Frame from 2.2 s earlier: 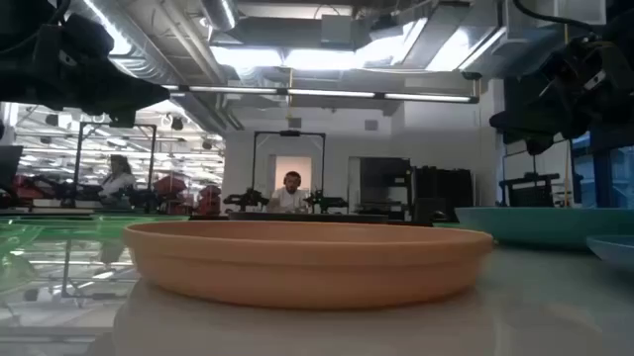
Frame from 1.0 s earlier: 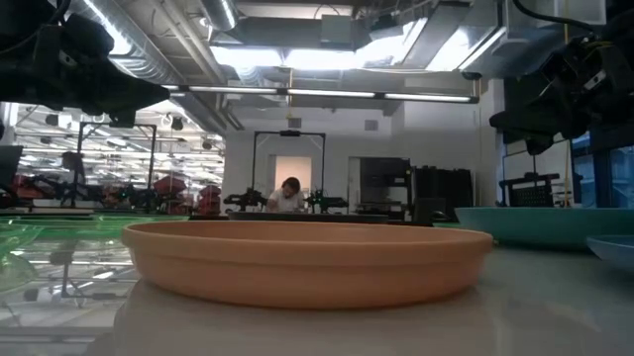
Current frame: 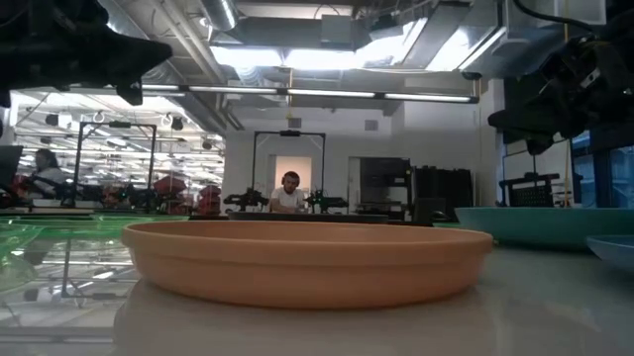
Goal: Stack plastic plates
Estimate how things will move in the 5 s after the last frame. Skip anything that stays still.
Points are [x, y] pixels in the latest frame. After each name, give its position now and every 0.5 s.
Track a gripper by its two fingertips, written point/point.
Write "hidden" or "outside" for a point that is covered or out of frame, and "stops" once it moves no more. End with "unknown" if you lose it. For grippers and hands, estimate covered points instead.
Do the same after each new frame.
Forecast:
teal plate: [558, 227] [558, 227] [558, 227] [558, 227] [558, 227] [560, 222] [561, 217] [565, 210] [576, 195] [587, 179] [594, 173]
robot's left gripper: [174, 51]/[174, 51] [232, 45]/[232, 44] [347, 32]/[347, 32] [462, 90]/[464, 87] [521, 159]/[532, 158] [528, 180]/[533, 184] [519, 225]/[522, 233] [521, 229]/[522, 231] [598, 181]/[598, 181] outside outside
robot's right gripper: [494, 122]/[494, 123] [493, 76]/[493, 77] [495, 67]/[494, 68] [507, 41]/[506, 42] [505, 49]/[504, 50] [504, 52]/[503, 53] [502, 56]/[501, 57] [501, 57]/[501, 58] [525, 18]/[524, 19] outside outside

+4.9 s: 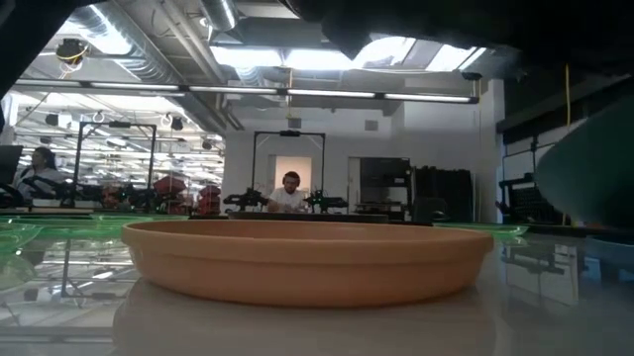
teal plate: [596, 166] [586, 201] [614, 213] stops
black plate: [308, 221] [308, 221] [308, 221] [308, 221] [308, 221] [308, 221] [308, 221] [308, 221] [335, 212] [441, 138] [555, 109]
robot's left gripper: outside outside outside [435, 79]/[442, 79] [364, 104]/[369, 103] [364, 176]/[372, 177] [358, 203]/[367, 205] [355, 226]/[362, 230] [358, 226]/[359, 227] [452, 110]/[453, 110] outside
robot's right gripper: outside outside [539, 7]/[538, 8] [524, 32]/[522, 33] [515, 44]/[514, 45] [510, 70]/[501, 81] [513, 80]/[498, 98] [513, 79]/[498, 98] [513, 78]/[498, 96] outside/[524, 10] outside

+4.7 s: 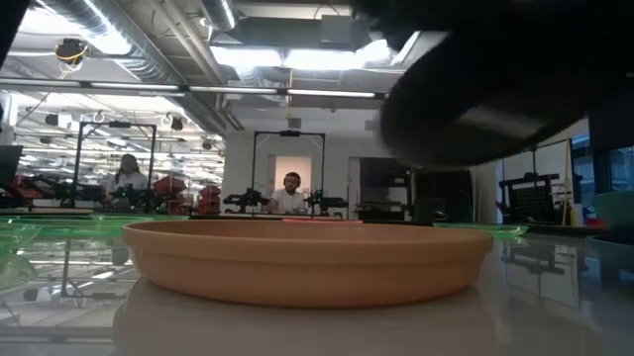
black plate: [493, 94] [596, 119] hidden hidden hidden hidden hidden hidden hidden hidden hidden
orange plate: [308, 263] [308, 263] [308, 263] [308, 263] [308, 263] [308, 263] [308, 263] [308, 263] [308, 263] [329, 239] [432, 121]
robot's left gripper: [527, 19]/[527, 18] outside outside outside [431, 99]/[425, 76] [323, 64]/[321, 54] [305, 106]/[305, 97] [319, 141]/[321, 134] [313, 200]/[316, 200] [303, 246]/[304, 248] [347, 187]/[347, 187]
robot's right gripper: outside outside outside/[526, 11] outside/[519, 23] outside/[520, 23] outside/[521, 22] outside/[519, 24] [535, 3]/[512, 32] stops

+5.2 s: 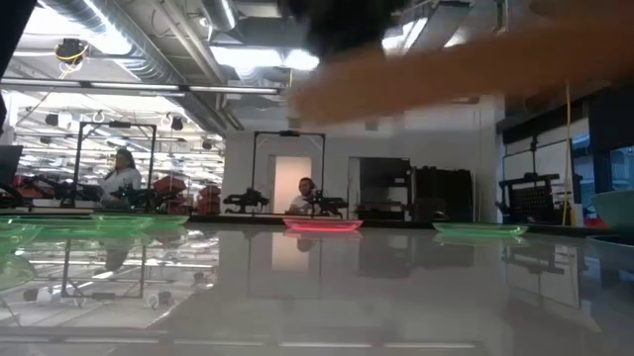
orange plate: [474, 73] [586, 45] [627, 124] hidden hidden hidden hidden hidden hidden hidden hidden
translucent green plate: [14, 238] [14, 238] [14, 238] [14, 238] [14, 238] [14, 238] [14, 238] [14, 238] [12, 238] [32, 222] [77, 223]
robot's left gripper: [406, 106]/[407, 105] [586, 21]/[589, 18] outside [624, 88]/outside outside [162, 29]/[167, 16] [65, 168]/[75, 163] [4, 209]/[16, 205] [1, 240]/[14, 238] outside [38, 244]/[38, 244]

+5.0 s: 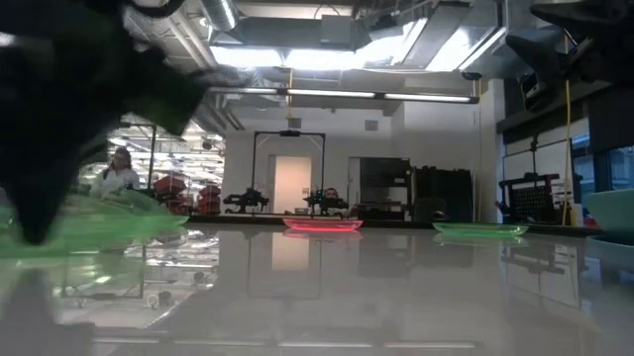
translucent green plate: [77, 223] [185, 215] [271, 213] [271, 238] [360, 201] [449, 164] [534, 139] [605, 163] hidden hidden hidden
robot's left gripper: [38, 244]/[38, 244] [220, 148]/[220, 148] [262, 192]/[260, 192] [249, 233]/[236, 239] [253, 251]/[244, 260] [340, 199]/[340, 200] outside outside outside [488, 29]/[496, 15] [193, 110]/[195, 104]
robot's right gripper: [537, 11]/[513, 39] [535, 14]/[512, 42] [535, 14]/[512, 42] [534, 17]/[511, 44] [529, 24]/[508, 50] [529, 24]/[508, 50] [529, 23]/[508, 50] [529, 25]/[508, 51] [527, 29]/[507, 55] [528, 29]/[507, 55] [524, 34]/[505, 59]

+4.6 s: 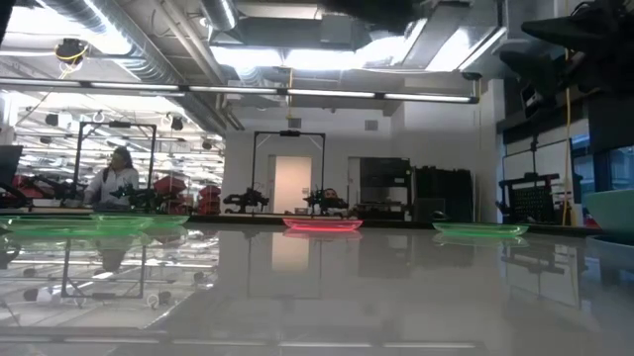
translucent green plate: [78, 225] [78, 225] [78, 225] [112, 212] [260, 159] [418, 74] [616, 49] hidden hidden hidden hidden
robot's left gripper: [412, 31]/[414, 21] [160, 140]/[162, 135] [109, 225]/[113, 227] [118, 231]/[118, 231] [270, 103]/[270, 103] outside outside outside outside [495, 3]/outside [313, 69]/[315, 61]
robot's right gripper: [528, 29]/[507, 55] [520, 37]/[503, 61] [518, 42]/[501, 66] [517, 45]/[501, 69] [517, 47]/[501, 71] [517, 44]/[501, 69] [517, 47]/[501, 71] [517, 47]/[501, 71] [517, 48]/[501, 73] stops

